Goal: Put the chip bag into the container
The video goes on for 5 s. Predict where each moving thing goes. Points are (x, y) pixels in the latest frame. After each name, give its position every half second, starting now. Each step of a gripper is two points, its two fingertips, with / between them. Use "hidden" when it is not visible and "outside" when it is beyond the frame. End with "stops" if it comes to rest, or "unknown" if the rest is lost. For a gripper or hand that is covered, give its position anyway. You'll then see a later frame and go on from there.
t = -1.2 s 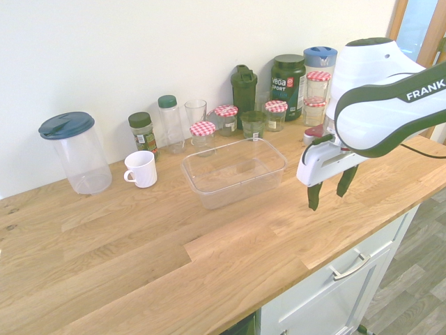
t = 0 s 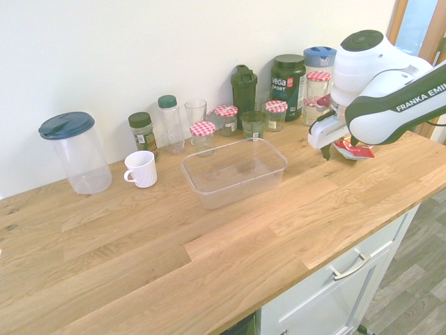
red chip bag: (355, 147) (355, 147) (355, 147) (354, 147) (349, 147) (345, 147) (326, 138) (290, 127) (248, 141) (227, 160) (224, 165)
robot gripper: (328, 160)/(353, 146) (327, 150)/(351, 137) (328, 150)/(350, 138) (335, 149)/(351, 139) (333, 144)/(343, 137) (330, 139)/(336, 136) (317, 123)/(320, 121) (282, 108)/(286, 106) (238, 121)/(241, 119) (214, 141)/(220, 138) (212, 147)/(222, 144)

